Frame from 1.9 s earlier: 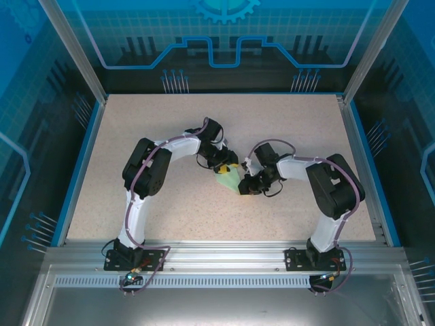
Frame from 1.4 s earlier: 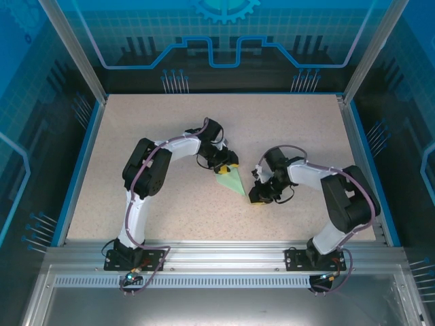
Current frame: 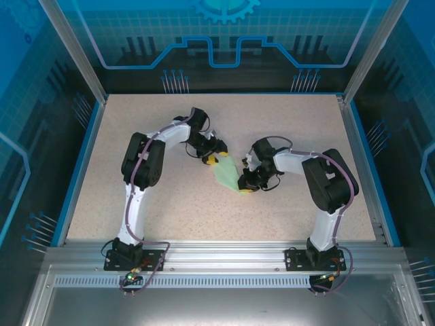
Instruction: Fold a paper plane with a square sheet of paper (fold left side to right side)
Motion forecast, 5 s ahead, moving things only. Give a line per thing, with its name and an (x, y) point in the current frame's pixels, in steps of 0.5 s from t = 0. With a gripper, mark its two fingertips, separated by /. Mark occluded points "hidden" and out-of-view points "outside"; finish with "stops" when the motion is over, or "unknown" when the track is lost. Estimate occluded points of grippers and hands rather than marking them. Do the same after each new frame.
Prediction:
robot's left gripper: (216, 162)/(225, 156) (198, 150)/(207, 144) (228, 174)/(233, 171) (236, 177)/(239, 175) (237, 181)/(239, 179) (236, 182)/(238, 181) (232, 180)/(235, 179) (230, 178)/(233, 177) (216, 161)/(220, 160) (198, 150)/(206, 147) (203, 160)/(211, 154)

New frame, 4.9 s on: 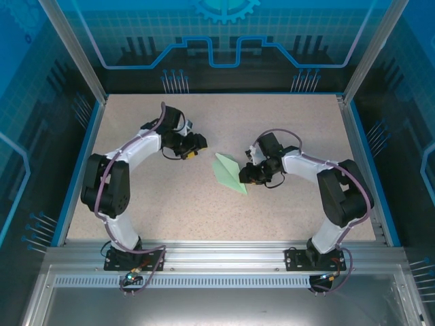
robot's left gripper: (197, 154)/(206, 148) (225, 171)/(231, 168) (226, 165)/(232, 163) (221, 166)/(227, 163) (221, 166)/(227, 163) (221, 166)/(227, 163) (221, 166)/(227, 163) (221, 166)/(227, 163) (221, 166)/(228, 163) (221, 157)/(230, 152) (216, 156)/(225, 150)
robot's right gripper: (240, 181)/(244, 182) (240, 185)/(243, 185) (242, 187)/(245, 187) (243, 187)/(245, 187) (235, 178)/(237, 178) (228, 177)/(230, 177) (231, 180)/(232, 180) (239, 186)/(241, 187) (247, 193)/(248, 194) (257, 194)/(261, 195) (262, 175)/(274, 177)

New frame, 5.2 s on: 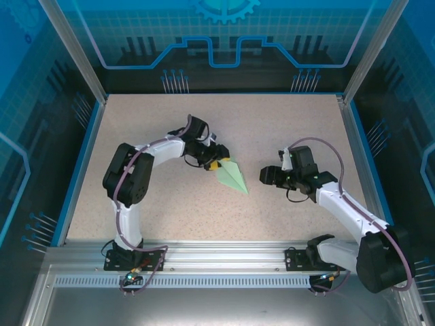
light green folded paper: (230, 173) (230, 173) (230, 173) (233, 169) (238, 130) (243, 108) (242, 112) (245, 117) (247, 140) (231, 166) (232, 166)
robot's left gripper: (221, 166)/(229, 160) (223, 172)/(232, 166) (228, 171)/(235, 167) (233, 165)/(234, 165) (239, 124)/(240, 124) (243, 101)/(243, 101) (243, 104)/(244, 104) (237, 104)/(243, 107) (181, 125)/(198, 127) (148, 133)/(171, 128) (150, 134)/(172, 128)
robot's right gripper: (261, 175)/(273, 178) (261, 175)/(273, 178) (262, 175)/(274, 178) (262, 171)/(274, 176) (267, 144)/(276, 150) (256, 129)/(260, 127) (245, 128)/(247, 125) (248, 131)/(248, 131) (248, 146)/(250, 145) (239, 166)/(240, 164) (229, 184)/(237, 169)

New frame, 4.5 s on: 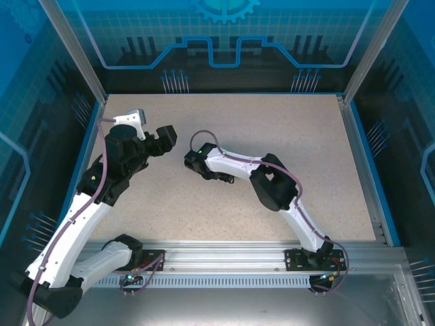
light green folded paper: (231, 166) (232, 166) (232, 166) (232, 165) (234, 164) (237, 163) (240, 162) (243, 162) (242, 164) (240, 170) (239, 172)
robot's left gripper: (148, 133)/(171, 128) (150, 134)/(173, 128) (169, 141)/(189, 134) (206, 163)/(222, 157) (223, 169)/(238, 162) (230, 165)/(234, 163) (234, 161)/(234, 161) (237, 160)/(237, 160) (228, 161)/(236, 159) (219, 159)/(232, 162) (234, 184)/(247, 191)
robot's right gripper: (239, 166)/(240, 164) (228, 184)/(237, 169) (224, 173)/(245, 160) (259, 164)/(278, 170) (257, 169)/(274, 176) (256, 167)/(270, 173) (255, 158)/(264, 162) (250, 149)/(254, 152) (250, 153)/(250, 153) (249, 161)/(249, 161) (251, 162)/(251, 162)

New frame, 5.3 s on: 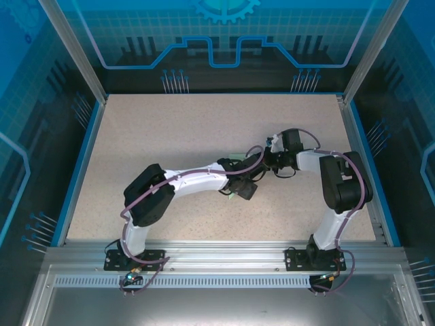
robot's left gripper: (234, 183)/(248, 191) (229, 185)/(241, 193) (230, 186)/(239, 192) (232, 188)/(237, 191) (232, 185)/(234, 186) (236, 182)/(237, 182) (234, 182)/(234, 182) (232, 182)/(233, 182) (231, 182)/(234, 181) (228, 179)/(234, 176) (223, 164)/(230, 161)
robot's right gripper: (251, 163)/(251, 163) (250, 165)/(250, 165) (250, 167)/(250, 167) (250, 167)/(251, 167) (260, 154)/(267, 159) (256, 166)/(265, 170) (241, 166)/(249, 171) (236, 167)/(243, 170) stops

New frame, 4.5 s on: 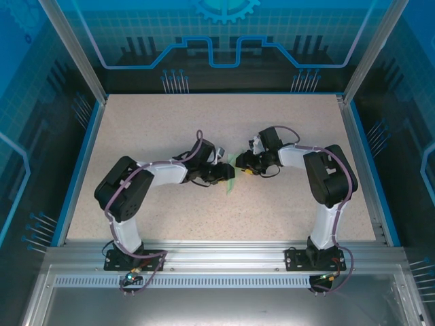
robot's left gripper: (228, 178)/(234, 176) (223, 164)/(230, 161) (227, 166)/(232, 164) (231, 164)/(232, 163) (232, 162)/(232, 162) (231, 161)/(231, 161) stops
robot's right gripper: (235, 167)/(242, 170) (235, 167)/(242, 170) (235, 167)/(242, 170) (235, 167)/(242, 170) (235, 167)/(242, 170) (235, 167)/(242, 170) (237, 162)/(246, 167) (233, 137)/(248, 149) (228, 141)/(243, 152) stops

